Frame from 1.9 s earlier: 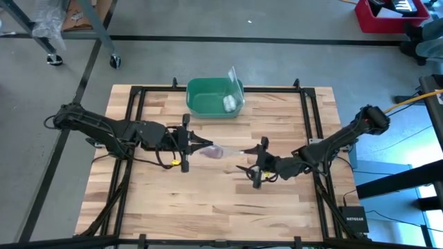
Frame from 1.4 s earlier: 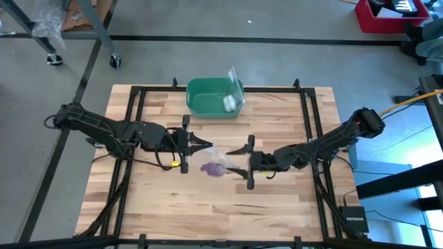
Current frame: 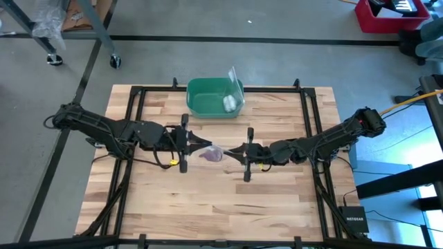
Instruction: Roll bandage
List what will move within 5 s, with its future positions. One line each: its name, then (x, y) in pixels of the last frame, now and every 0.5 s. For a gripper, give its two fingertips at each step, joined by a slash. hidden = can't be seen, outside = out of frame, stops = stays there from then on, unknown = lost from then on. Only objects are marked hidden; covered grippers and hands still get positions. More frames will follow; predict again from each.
clear bag with purple bandage roll: (214, 154) (211, 121) (221, 89) (220, 92) (218, 95) (216, 98) stops
robot's left gripper: (212, 143)/(212, 143) (183, 110)/(185, 120) (175, 113)/(177, 121) (180, 118)/(183, 126) (180, 120)/(183, 128) (180, 121)/(182, 130) (179, 139)/(179, 140) (172, 140)/(172, 140) (168, 141)/(168, 141) (168, 137)/(168, 137) (169, 134)/(169, 135)
robot's right gripper: (223, 153)/(224, 152) (223, 125)/(223, 124) (226, 92)/(226, 92) (229, 98)/(230, 97) (222, 100)/(227, 97) (224, 105)/(228, 98) (250, 132)/(250, 130) (261, 138)/(261, 138) (266, 139)/(266, 138) (273, 141)/(273, 141) (273, 140)/(273, 139)

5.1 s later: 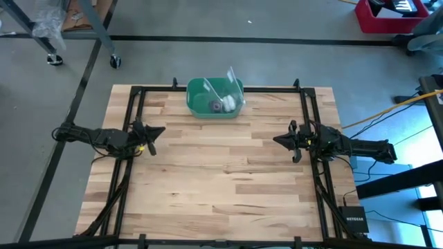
robot's left gripper: (166, 130)/(166, 130) (169, 137)/(169, 138) (171, 146)/(171, 146) stops

